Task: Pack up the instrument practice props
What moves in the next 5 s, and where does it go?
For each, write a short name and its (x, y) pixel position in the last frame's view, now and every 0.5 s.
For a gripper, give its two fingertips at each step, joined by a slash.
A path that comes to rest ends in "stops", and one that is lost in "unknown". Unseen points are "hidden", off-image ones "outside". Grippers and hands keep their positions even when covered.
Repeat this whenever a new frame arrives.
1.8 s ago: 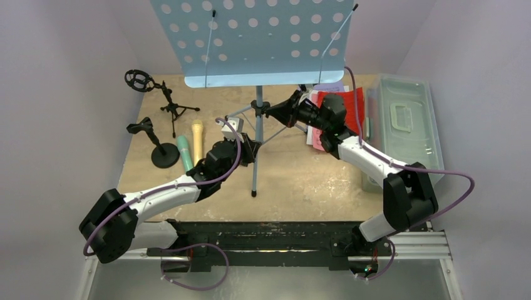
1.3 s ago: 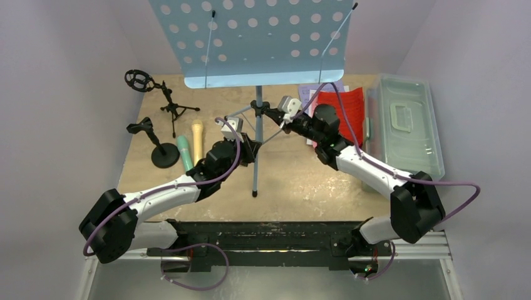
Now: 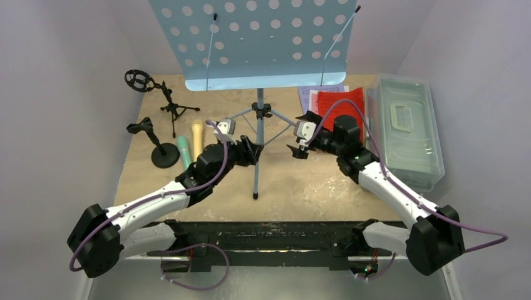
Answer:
robot's left gripper: (248, 143)/(262, 145) (230, 151)/(252, 154) (227, 158)/(249, 161) (224, 160)/(246, 162) stops
robot's right gripper: (287, 144)/(295, 119) (285, 154)/(291, 130) (280, 144)/(288, 129) (277, 124)/(286, 122) (278, 117)/(284, 119) (278, 115)/(282, 118) (276, 115)/(280, 120) (275, 111)/(278, 116) (272, 104)/(277, 109) (268, 102)/(275, 108) (269, 111)/(275, 119)

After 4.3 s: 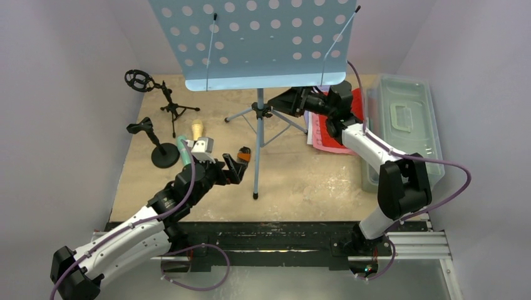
robot's right gripper: (269, 101)/(274, 107) (272, 107)/(279, 115) (266, 113)/(271, 120) (268, 114)/(268, 115) (263, 114)/(264, 114) (265, 113)/(266, 111) (267, 140)/(274, 116) (274, 146)/(283, 130) (267, 114)/(272, 121) (265, 109)/(268, 113) (266, 108)/(268, 108)

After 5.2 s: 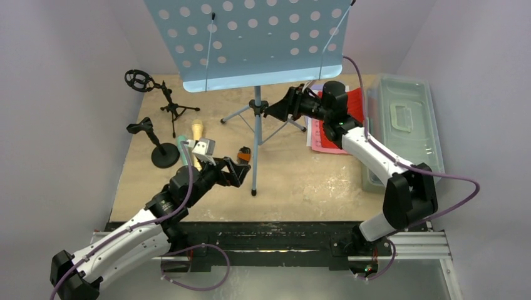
light blue music stand: (255, 65) (255, 65) (255, 65) (255, 65) (256, 65) (258, 65) (260, 67) (259, 69) (260, 70) (266, 67) (267, 67)
robot's left gripper: (229, 159)/(249, 165) (237, 133)/(260, 147) (244, 109)/(265, 120) (251, 90)/(266, 97) (259, 86)/(263, 88) (261, 88)/(265, 90) (264, 92)/(267, 94) (257, 94)/(272, 104) (246, 114)/(264, 125) (248, 133)/(258, 139) (259, 137)/(262, 139)
robot's right gripper: (265, 110)/(274, 106) (281, 142)/(290, 123) (286, 150)/(294, 127) (285, 146)/(293, 123) (273, 123)/(280, 104) (274, 119)/(274, 117) (271, 122)/(272, 120) stops

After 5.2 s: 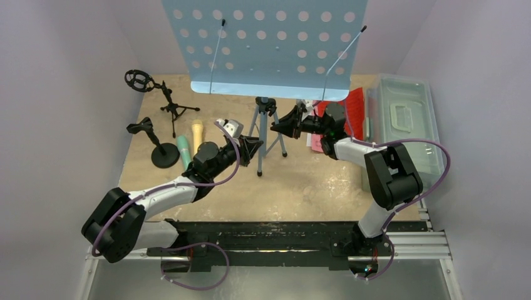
light blue music stand: (267, 68) (261, 74) (262, 73) (262, 73) (263, 69) (263, 56) (250, 63) (244, 87) (246, 104) (250, 103) (251, 108)
robot's left gripper: (260, 139)/(262, 140) (246, 138)/(255, 145) (241, 113)/(259, 125) (257, 100)/(271, 111) (266, 92)/(268, 94) (266, 69)/(270, 70) (264, 86)/(267, 86) (264, 113)/(267, 112) (267, 128)/(270, 126) stops
robot's right gripper: (270, 127)/(271, 124) (269, 131)/(270, 129) (270, 131)/(270, 128) (270, 131)/(270, 128) (270, 130)/(271, 128) (275, 118)/(275, 116) (285, 135)/(286, 132) (295, 154)/(296, 152) (301, 160)/(302, 158) (303, 157)/(305, 156) (303, 155)/(304, 154)

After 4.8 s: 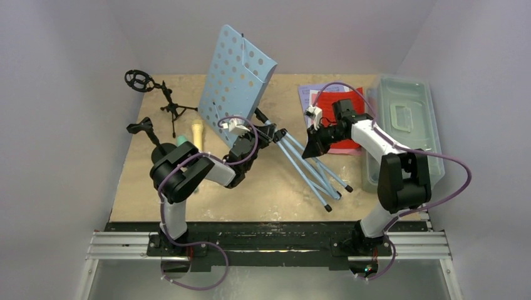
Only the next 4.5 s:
light blue music stand: (251, 104) (253, 115) (254, 122) stops
robot's left gripper: (271, 125)/(274, 124) (269, 133)/(272, 132) (269, 136)/(272, 135) (267, 135)/(275, 131) (261, 139)/(274, 135) (229, 120)/(252, 125) (188, 115)/(216, 122) (182, 126)/(210, 132) (183, 129)/(210, 135) (188, 129)/(215, 136)
robot's right gripper: (303, 156)/(304, 155) (303, 158)/(304, 157) (303, 158)/(304, 157) (306, 153)/(311, 148) (315, 134)/(328, 118) (327, 134)/(347, 111) (348, 125)/(379, 105) (356, 119)/(389, 106) stops

